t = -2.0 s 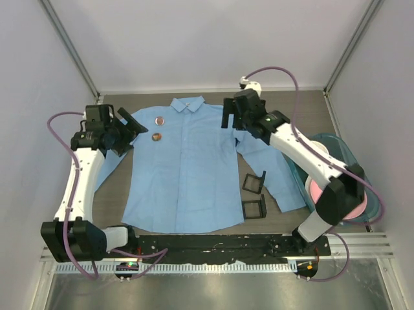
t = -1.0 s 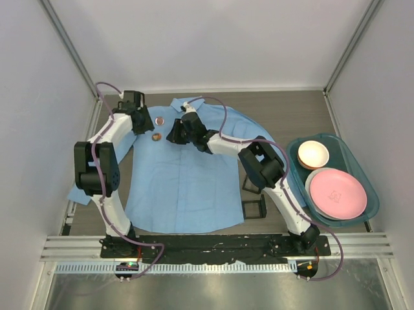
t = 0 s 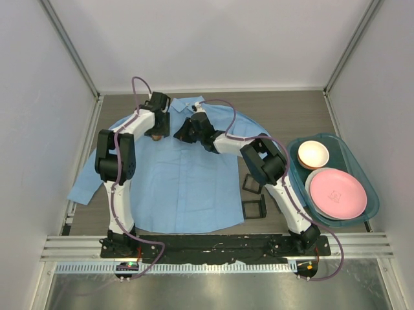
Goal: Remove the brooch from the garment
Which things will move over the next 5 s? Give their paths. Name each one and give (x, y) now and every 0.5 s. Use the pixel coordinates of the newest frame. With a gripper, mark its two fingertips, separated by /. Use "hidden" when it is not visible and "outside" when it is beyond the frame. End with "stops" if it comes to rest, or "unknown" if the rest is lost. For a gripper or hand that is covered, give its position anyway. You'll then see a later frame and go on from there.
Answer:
left gripper: (167, 136)/(147, 135) (165, 137)/(150, 137) (164, 136)/(152, 136) (165, 134)/(150, 133) (166, 133)/(149, 132) (163, 135)/(152, 135) (162, 135)/(152, 135) (168, 131)/(149, 130) (166, 134)/(153, 133) (163, 134)/(157, 134) (158, 131)/(152, 133)

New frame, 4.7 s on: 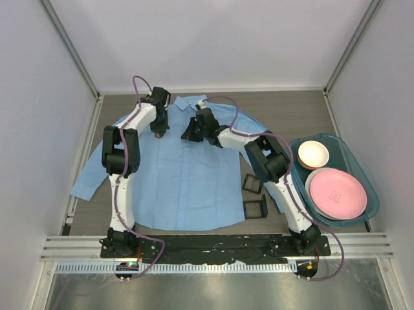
left gripper: (162, 134)/(156, 134) (154, 128)/(148, 131) (154, 130)/(149, 133) (155, 134)/(152, 135) (155, 134)/(152, 135) (157, 133)/(153, 138) (157, 127)/(154, 136) (158, 125)/(154, 136) (159, 128)/(156, 135) stops
right gripper: (181, 138)/(187, 140) (170, 127)/(176, 130) (164, 129)/(169, 131) (161, 132)/(164, 134) (160, 132)/(163, 134) (160, 131)/(162, 134) (160, 132)/(164, 136) stops

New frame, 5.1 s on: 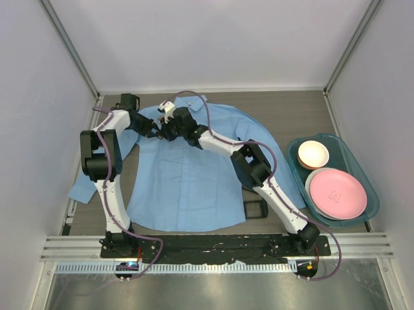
right gripper: (160, 134)/(165, 138) (161, 130)/(169, 134) (162, 128)/(170, 131) (160, 137)/(165, 139) (162, 139)/(167, 141) (162, 139)/(167, 141) (161, 132)/(165, 135) (160, 131)/(164, 133) (160, 133)/(164, 135) stops

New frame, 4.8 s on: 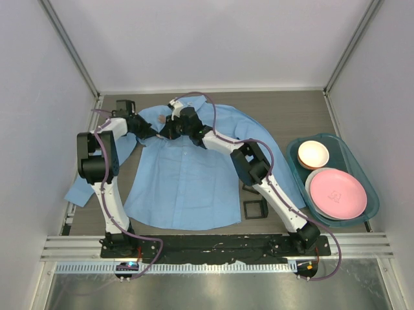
left gripper: (158, 133)/(157, 136) (158, 134)/(157, 136) (160, 130)/(157, 134) (162, 125)/(158, 132) (165, 120)/(160, 128) (158, 123)/(154, 129) (153, 142)/(150, 147) stops
right gripper: (159, 134)/(164, 137) (160, 135)/(164, 138) (162, 132)/(169, 135) (164, 128)/(173, 132) (162, 128)/(170, 131) (159, 133)/(166, 136) (156, 131)/(163, 134) (155, 131)/(162, 135) stops

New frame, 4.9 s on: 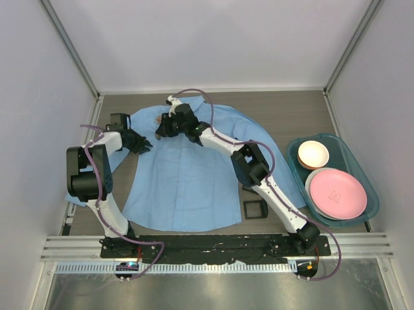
round gold brooch: (158, 136) (155, 137) (152, 138) (149, 139) (154, 128) (181, 146) (208, 164) (200, 168) (196, 165) stops
left gripper: (153, 145)/(149, 150) (152, 146)/(149, 150) (151, 146)/(149, 150) (151, 146)/(148, 150) (151, 138)/(148, 144) (167, 147)/(162, 154) (182, 156)/(178, 164) (189, 158)/(185, 166) (193, 163)/(190, 170) (195, 163)/(192, 171) (196, 161)/(193, 168)
right gripper: (155, 133)/(161, 137) (153, 134)/(158, 137) (151, 135)/(155, 138) (149, 136)/(152, 138) (153, 125)/(156, 128) (180, 143)/(183, 146) (208, 162)/(210, 166) (201, 167)/(203, 171) (197, 165)/(199, 169) stops

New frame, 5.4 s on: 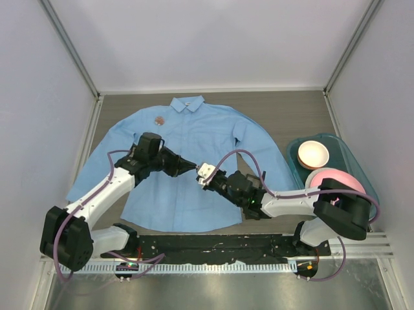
round gold brooch: (197, 167) (203, 161) (210, 163) (211, 168) stops
left gripper: (197, 165)/(196, 167) (201, 160)/(200, 162) (207, 162)/(207, 164) (207, 167)/(207, 169) stops
right gripper: (197, 168)/(199, 171) (212, 167)/(213, 180) (219, 167)/(227, 175) (215, 169)/(216, 171) (213, 166)/(214, 168) (212, 167)/(213, 169) (211, 168)/(212, 171) (211, 170)/(212, 172) (211, 170)/(211, 173) stops

